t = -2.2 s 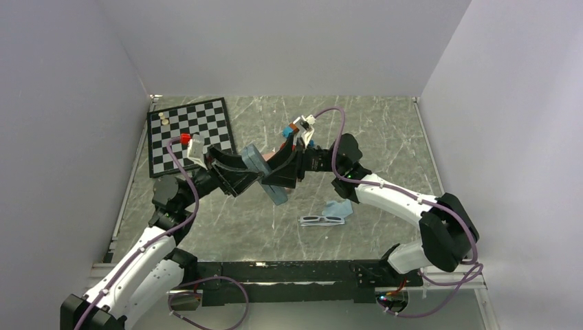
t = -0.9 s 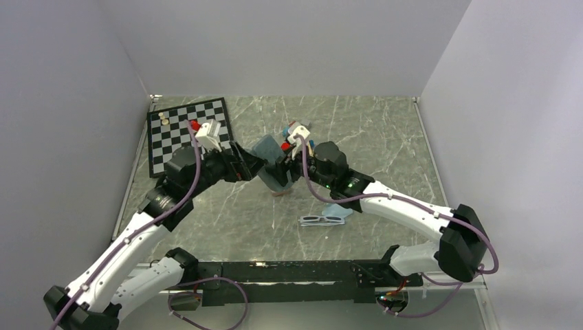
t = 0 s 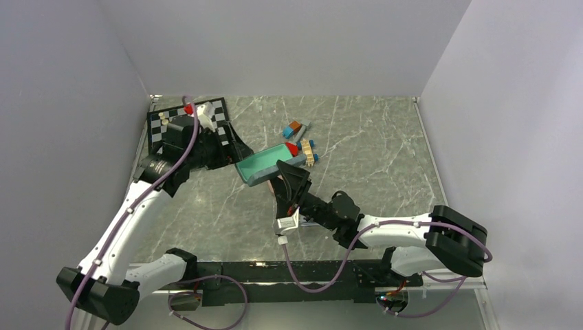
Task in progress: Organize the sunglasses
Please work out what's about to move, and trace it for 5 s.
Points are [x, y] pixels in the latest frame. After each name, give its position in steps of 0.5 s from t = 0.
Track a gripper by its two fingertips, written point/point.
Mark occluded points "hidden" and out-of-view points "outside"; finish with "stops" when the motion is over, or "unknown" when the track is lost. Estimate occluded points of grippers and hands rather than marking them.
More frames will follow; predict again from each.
teal-lined grey glasses case: [270, 164] [271, 163] [271, 158] [277, 141] [304, 148] [316, 162] [324, 171] [321, 174] stops
robot's left gripper: [232, 157]/[252, 151] [251, 164]/[260, 163] [254, 158]/[257, 158] [250, 125]/[253, 127] [293, 138]/[295, 141] [313, 157]/[316, 160] [314, 159]/[319, 165] [307, 156]/[323, 174] [270, 135]/[294, 145] [235, 189]/[257, 187] [233, 191]/[256, 190]
robot's right gripper: [268, 176]/[274, 163] [268, 175]/[274, 164] [267, 177]/[275, 160] [276, 195]/[289, 165] [322, 168]/[352, 156] [335, 172]/[364, 163] [333, 175]/[362, 164] [334, 174]/[362, 166] [322, 171]/[350, 170] [341, 183]/[361, 188] [344, 196]/[350, 198]

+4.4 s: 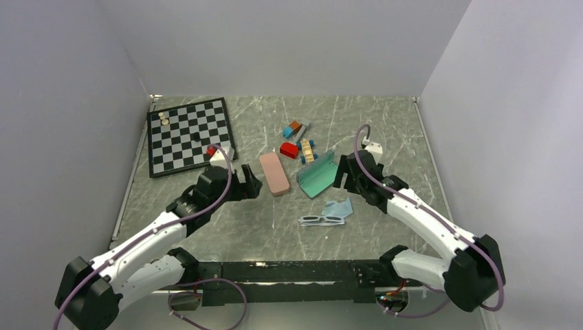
light blue cleaning cloth: [338, 209] [338, 209] [338, 209] [313, 178] [269, 204] [237, 222] [261, 221] stops
robot's left gripper: [238, 183]/[261, 182] [233, 191]/[256, 189] [236, 191]/[258, 189] [232, 185]/[254, 185] [212, 201]/[234, 194] [181, 221]/[197, 203] [208, 211]/[231, 200] [240, 228]/[256, 224] [246, 238]/[254, 236] [252, 234]/[256, 233] [254, 230]/[254, 230]
robot's right gripper: [338, 179]/[361, 184] [343, 195]/[352, 198] [349, 195]/[349, 195] [323, 166]/[323, 166] [261, 192]/[261, 192] [231, 210]/[231, 210] [289, 205]/[300, 201] [286, 203]/[299, 199] [281, 211]/[292, 210] stops

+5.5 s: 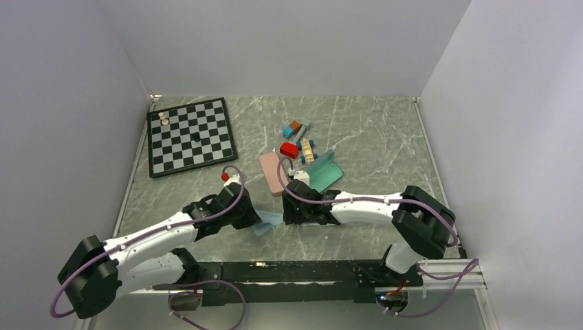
light blue cleaning cloth: [266, 222] [265, 222] [265, 222] [265, 222] [266, 221] [265, 219] [261, 220] [267, 239] [268, 229] [269, 219] [269, 219]
robot's left gripper: [260, 219]/[260, 219] [257, 221]/[257, 221] [256, 220]/[256, 220] [255, 218]/[255, 218] [255, 215]/[255, 215] [254, 215]/[254, 215] [257, 209]/[257, 209] [259, 231]/[259, 231] [260, 208]/[260, 208] [258, 203]/[258, 203] [254, 211]/[254, 211]
robot's right gripper: [284, 218]/[294, 216] [282, 217]/[289, 216] [284, 217]/[291, 216] [286, 217]/[286, 217] [286, 211]/[286, 211] [285, 209]/[285, 209] [279, 211]/[279, 211] [285, 226]/[285, 226] [297, 207]/[297, 207] [293, 208]/[293, 208] [286, 219]/[286, 219]

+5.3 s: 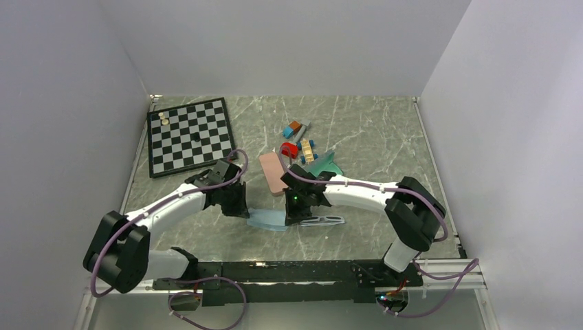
light blue cleaning cloth: [268, 220] [267, 220] [267, 220] [267, 220] [267, 221] [268, 220] [273, 210] [296, 191] [315, 179] [321, 177] [322, 178]
robot's left gripper: [248, 216]/[248, 216] [248, 218]/[248, 218] [247, 221]/[249, 221] [242, 214]/[254, 213] [245, 217]/[254, 217] [255, 217]/[255, 217] [259, 207]/[259, 207] [282, 189]/[282, 189] [303, 182]/[303, 182] [309, 182]/[309, 182] [309, 185]/[309, 185]
robot's right gripper: [286, 223]/[286, 223] [287, 224]/[287, 224] [286, 228]/[288, 228] [283, 222]/[290, 222] [283, 221]/[289, 221] [284, 220]/[285, 220] [287, 209]/[287, 209] [308, 179]/[308, 179] [327, 173]/[327, 173] [333, 170]/[333, 170] [333, 167]/[333, 167]

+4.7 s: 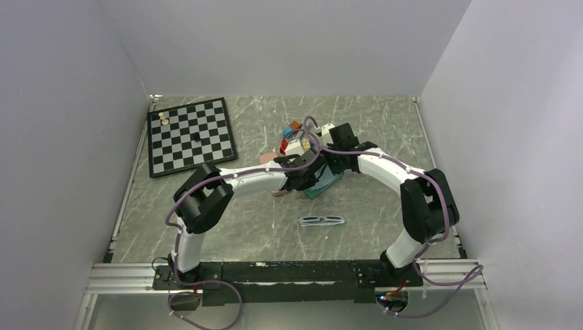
robot's left gripper: [310, 182]/[310, 182] [308, 186]/[310, 185] [305, 186]/[313, 183] [299, 182]/[314, 177] [287, 179]/[309, 175] [292, 176]/[313, 177] [296, 178]/[309, 181] [294, 178]/[308, 182] [294, 168]/[316, 175] [268, 168]/[292, 174] [230, 192]/[255, 193]
robot's right gripper: [333, 168]/[333, 168] [333, 166]/[333, 166] [332, 164]/[332, 164] [332, 165]/[334, 163] [335, 160]/[338, 159] [335, 168]/[336, 168] [329, 170]/[329, 170] [332, 170]/[332, 170] [329, 165]/[331, 166] [309, 197]/[322, 192] [289, 199]/[299, 172]

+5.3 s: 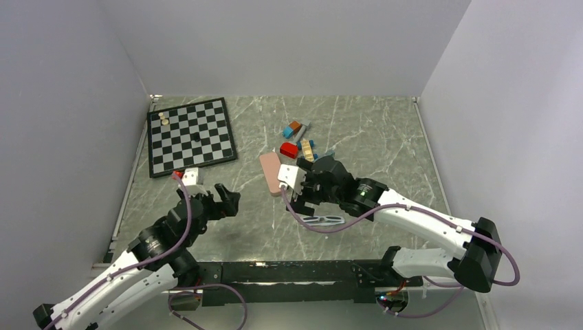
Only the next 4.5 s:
white-framed sunglasses: [322, 221] [322, 219] [322, 218] hidden [314, 177] [308, 162] [307, 154] [321, 179] stops
robot's left gripper: [214, 195]/[238, 193] [214, 199]/[240, 197] [215, 198]/[240, 196] [241, 191]/[264, 196] [262, 178]/[281, 184] [248, 177]/[268, 178] [238, 169]/[260, 168] [249, 162]/[271, 161] [268, 152]/[288, 152] [278, 149]/[297, 151]
robot's right gripper: [294, 204]/[301, 175] [322, 233]/[325, 207] [319, 221]/[322, 211] [312, 195]/[314, 193] [305, 182]/[306, 180] [307, 150]/[307, 146] [305, 157]/[304, 153] [317, 182]/[316, 178] [321, 176]/[320, 172] [323, 183]/[317, 170]

